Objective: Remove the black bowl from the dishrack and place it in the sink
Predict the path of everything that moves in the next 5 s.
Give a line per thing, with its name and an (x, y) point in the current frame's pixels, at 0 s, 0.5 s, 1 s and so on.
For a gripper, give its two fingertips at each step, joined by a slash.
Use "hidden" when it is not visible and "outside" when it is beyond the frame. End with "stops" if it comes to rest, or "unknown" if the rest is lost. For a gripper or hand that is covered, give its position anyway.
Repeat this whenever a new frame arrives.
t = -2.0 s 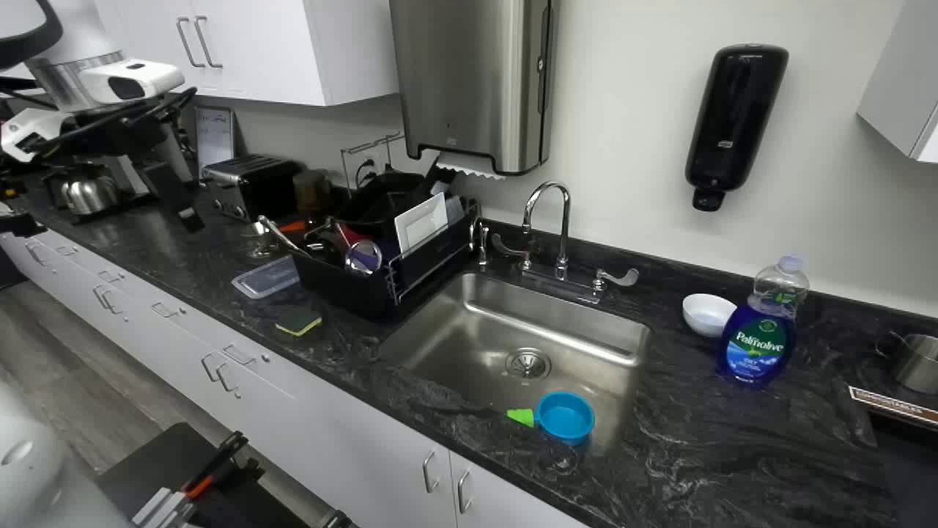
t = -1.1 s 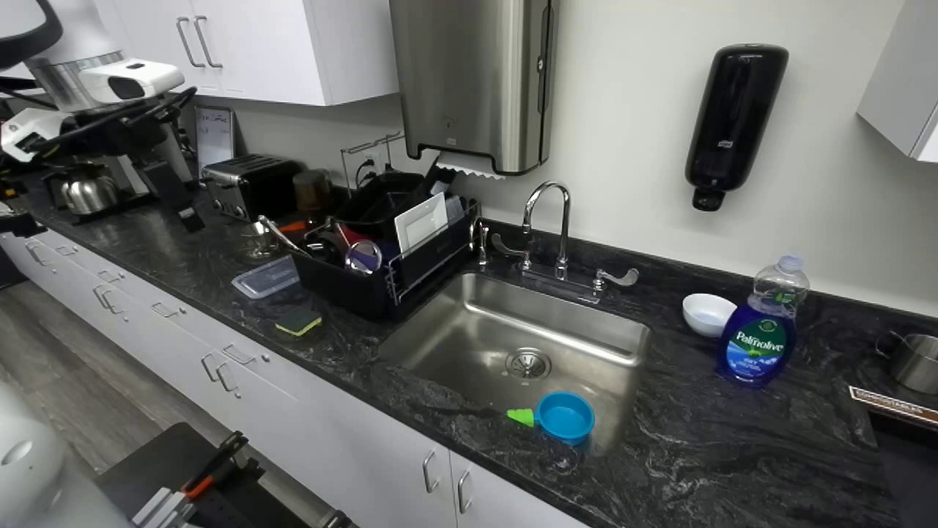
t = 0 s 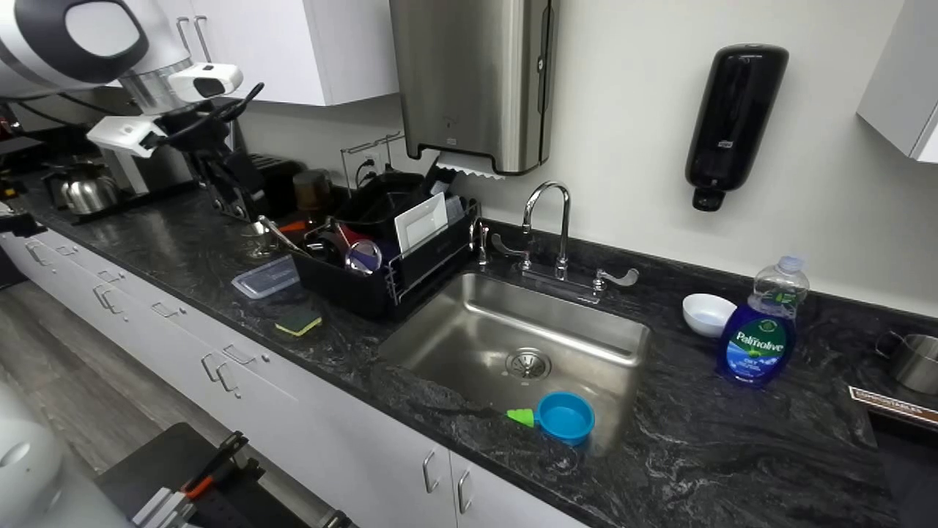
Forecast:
gripper: (268, 209)/(237, 201) (309, 199)/(276, 194) (336, 198)/(304, 194) (355, 192)/(323, 188) (355, 192)/(323, 188) (363, 191)/(331, 187) (384, 192)/(353, 189) (401, 188)/(369, 186) (415, 181)/(382, 182) (423, 191)/(391, 192) (423, 199)/(393, 199)

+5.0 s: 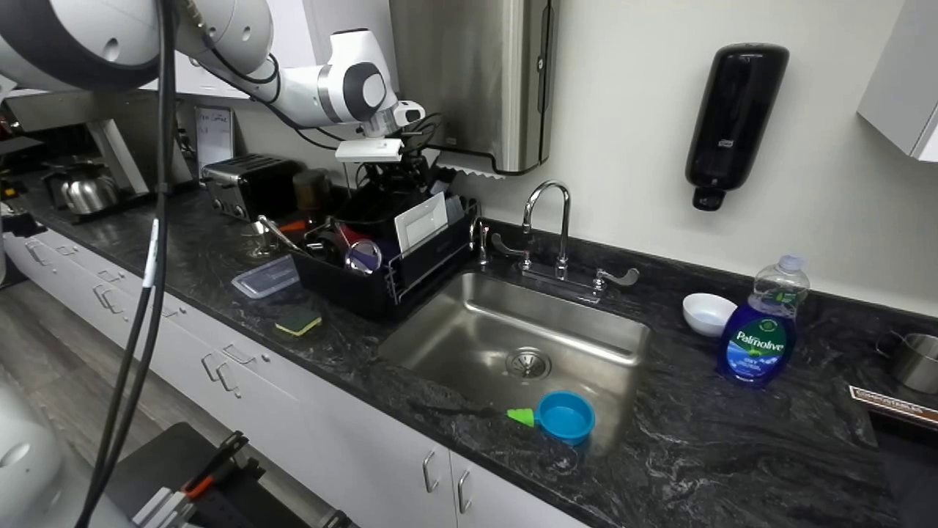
black rectangular bowl: (380, 208) (377, 210) (374, 209) (367, 196) (368, 180) (394, 187) (410, 201) (421, 218) (422, 243) (430, 259) (444, 268)
gripper: (423, 199)/(393, 199) (415, 204)/(401, 204) (407, 204)/(405, 204) (387, 177)/(385, 177) (388, 165)/(385, 165) (419, 173)/(417, 173) (437, 193)/(434, 193) (444, 214)/(442, 213) (447, 236)/(444, 235) (461, 254)/(459, 253) (481, 269)/(479, 268)

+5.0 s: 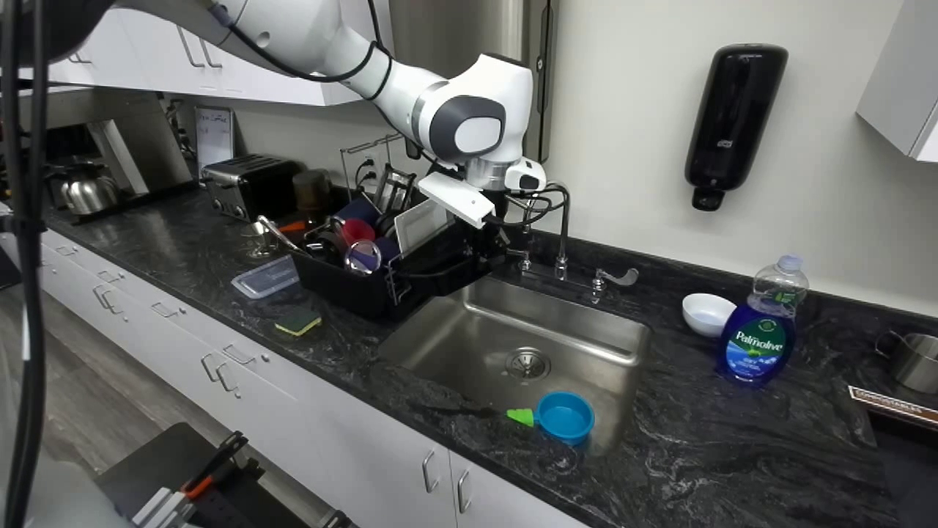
black rectangular bowl: (444, 268) (436, 253) (443, 255) (456, 262) (460, 264) (460, 266) (464, 283) (477, 303) (483, 315) (493, 328) (503, 336)
gripper: (481, 269)/(479, 268) (470, 248)/(467, 246) (470, 247)/(468, 246) (498, 264)/(496, 263) (498, 264)/(496, 263) (498, 264)/(496, 263) (497, 286)/(494, 284) (509, 309)/(507, 307) (516, 320)/(514, 318) (528, 338)/(525, 336) (534, 346)/(531, 344)

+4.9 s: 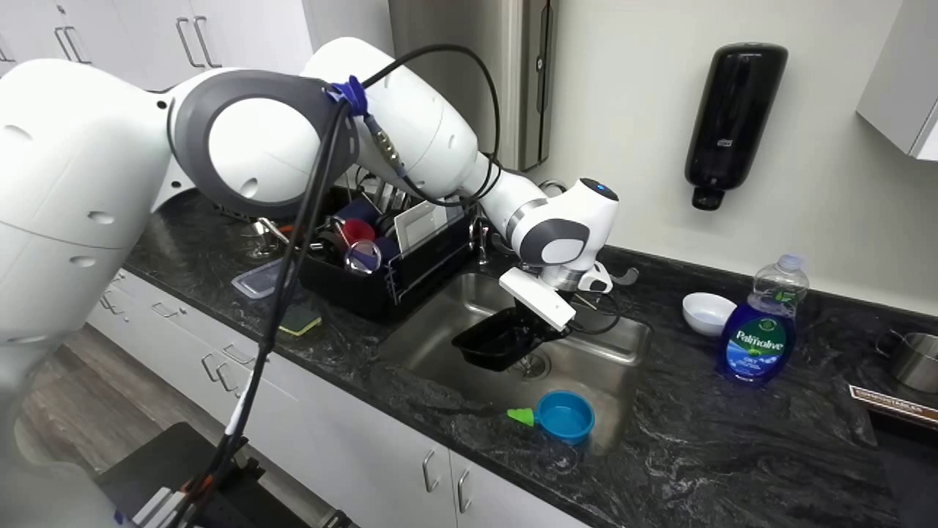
black rectangular bowl: (501, 337) (508, 332) (509, 327) (506, 334) (502, 342) (495, 346) (489, 345) (488, 347) (491, 351) stops
gripper: (532, 347)/(530, 345) (539, 338)/(536, 336) (540, 333)/(538, 331) (540, 333)/(538, 332) (528, 350)/(526, 348) (527, 359)/(524, 357) (514, 360)/(512, 358) (513, 359)/(511, 358) (519, 362)/(517, 360) (521, 363)/(518, 361) (534, 364)/(515, 349)

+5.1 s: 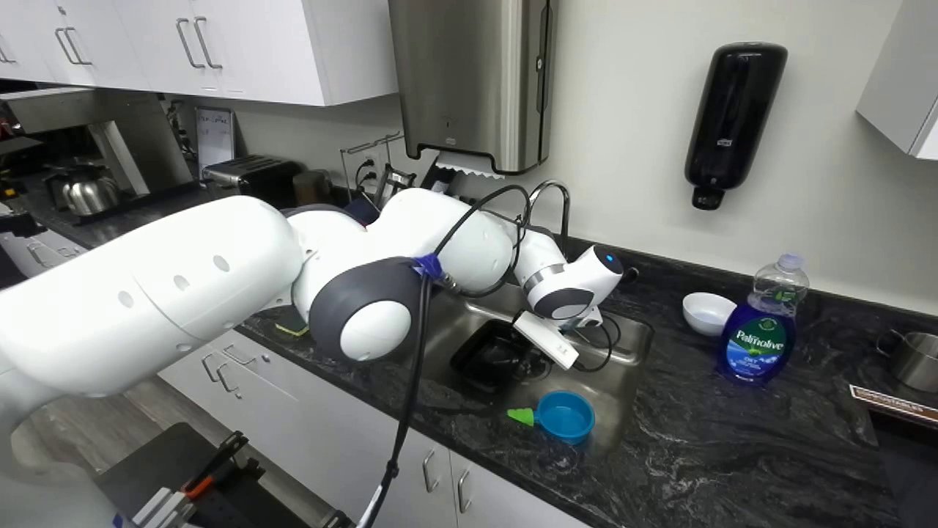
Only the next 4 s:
gripper: (536, 363)/(515, 347) (563, 358)/(533, 335) (599, 341)/(565, 319) (624, 324)/(585, 305) (621, 316)/(578, 298) (628, 303)/(578, 287) (610, 312)/(558, 297) (573, 306)/(524, 294) (548, 296)/(501, 285)

